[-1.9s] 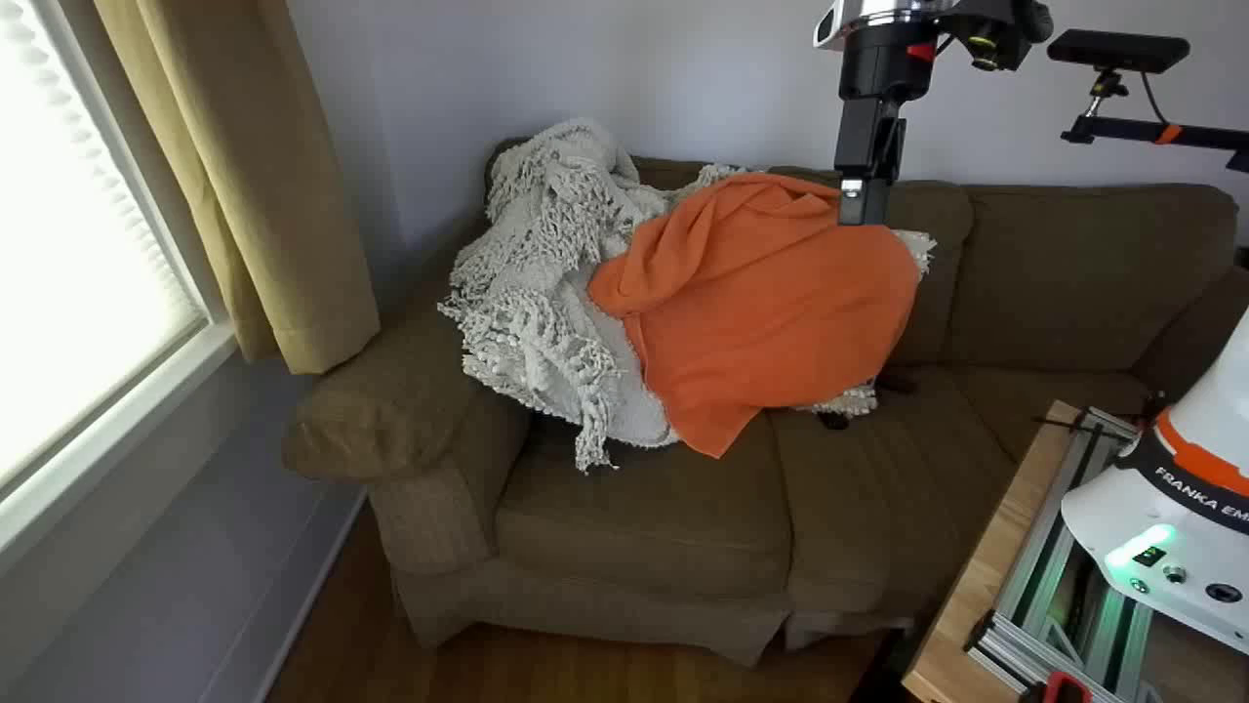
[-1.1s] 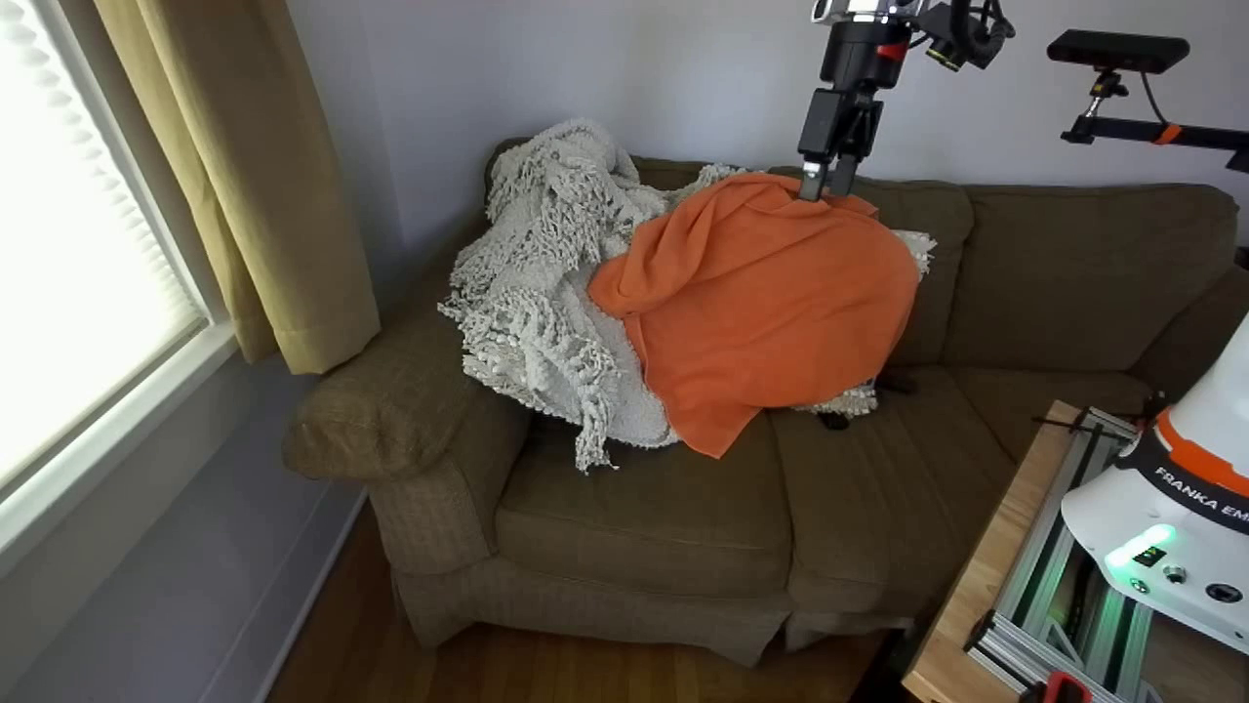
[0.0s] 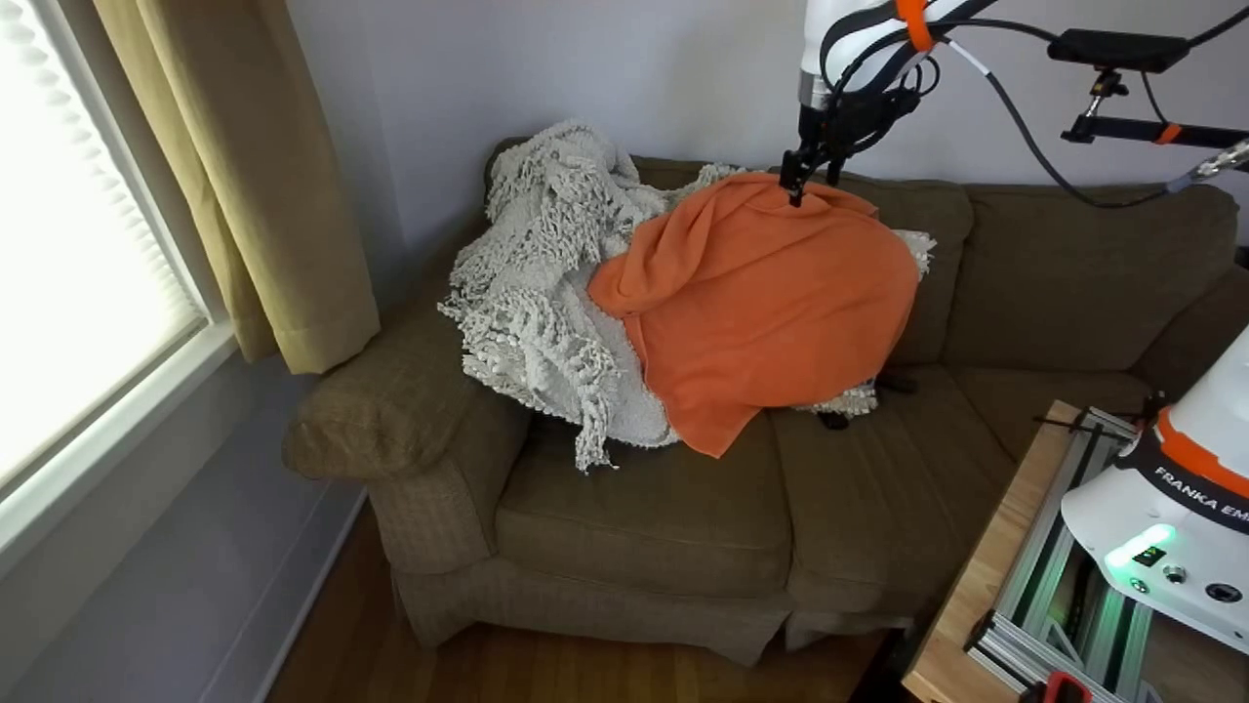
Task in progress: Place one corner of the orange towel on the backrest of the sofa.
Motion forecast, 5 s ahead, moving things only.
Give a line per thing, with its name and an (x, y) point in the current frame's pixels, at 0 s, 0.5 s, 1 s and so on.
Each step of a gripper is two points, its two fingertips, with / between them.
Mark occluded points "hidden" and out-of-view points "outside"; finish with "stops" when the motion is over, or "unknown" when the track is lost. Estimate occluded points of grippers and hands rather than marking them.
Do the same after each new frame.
gripper: (827, 185)/(795, 205) (833, 199)/(795, 210) (829, 198)/(791, 208) (826, 196)/(786, 203) (819, 206)/(778, 210) (821, 205)/(781, 207) (820, 208)/(779, 209) (816, 213)/(777, 211) (804, 212)/(788, 211) (797, 202)/(796, 202) (806, 98)/(804, 97)

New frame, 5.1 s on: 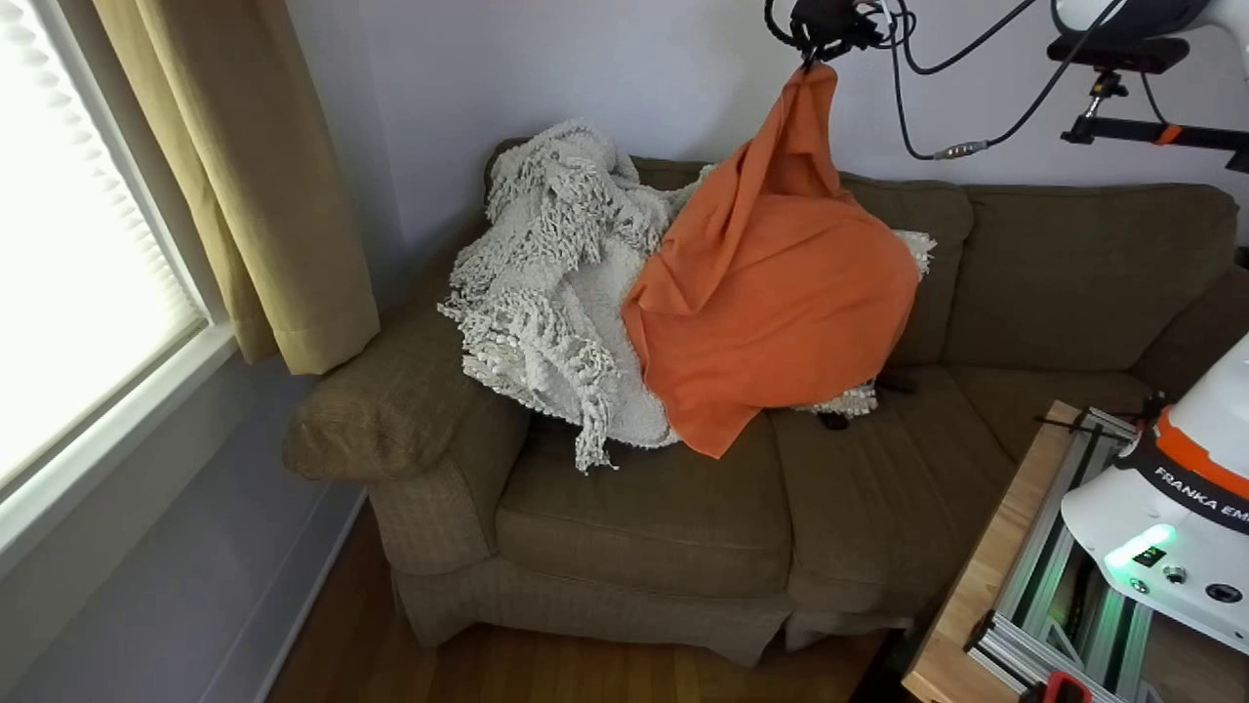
gripper: (804, 69)/(802, 68) (769, 21)/(768, 20) (773, 21)/(771, 20) outside outside outside outside outside outside outside (702, 10)/outside

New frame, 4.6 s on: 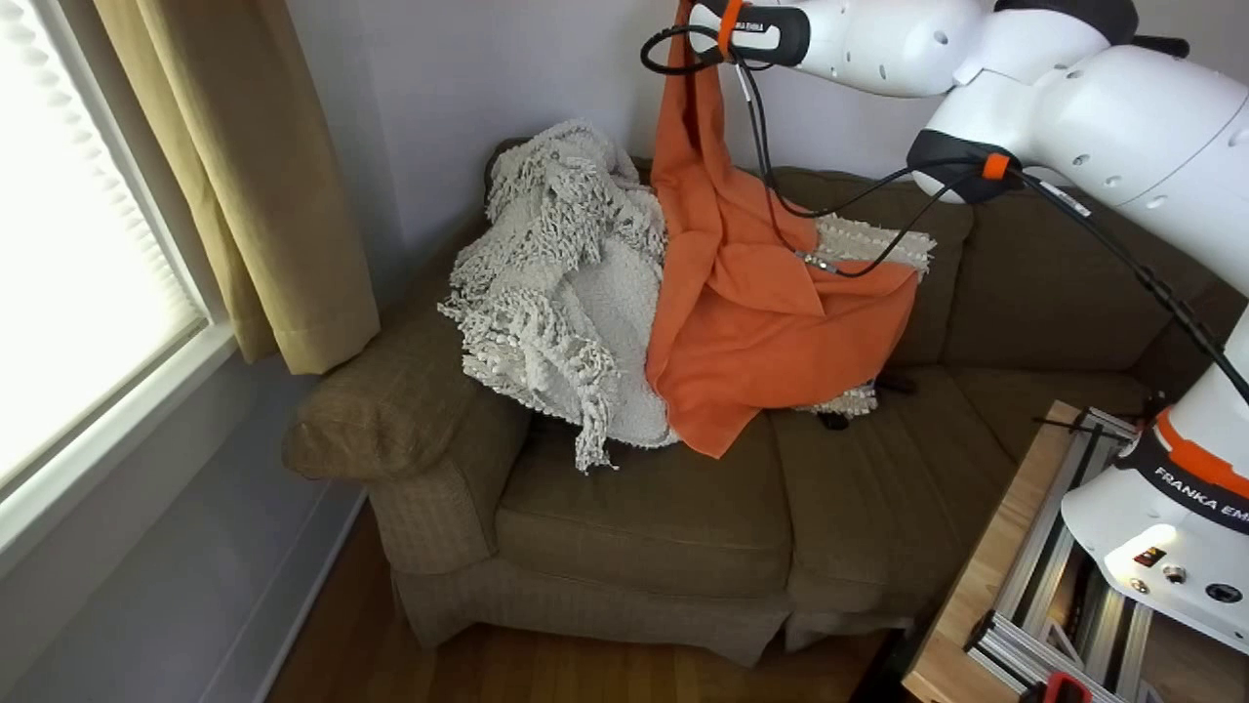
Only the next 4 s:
gripper: outside (704, 19)/(678, 3) (726, 54)/(687, 33) (756, 42)/(718, 17) outside outside (814, 19)/(778, 15) (832, 37)/(796, 36) (839, 43)/(802, 39)

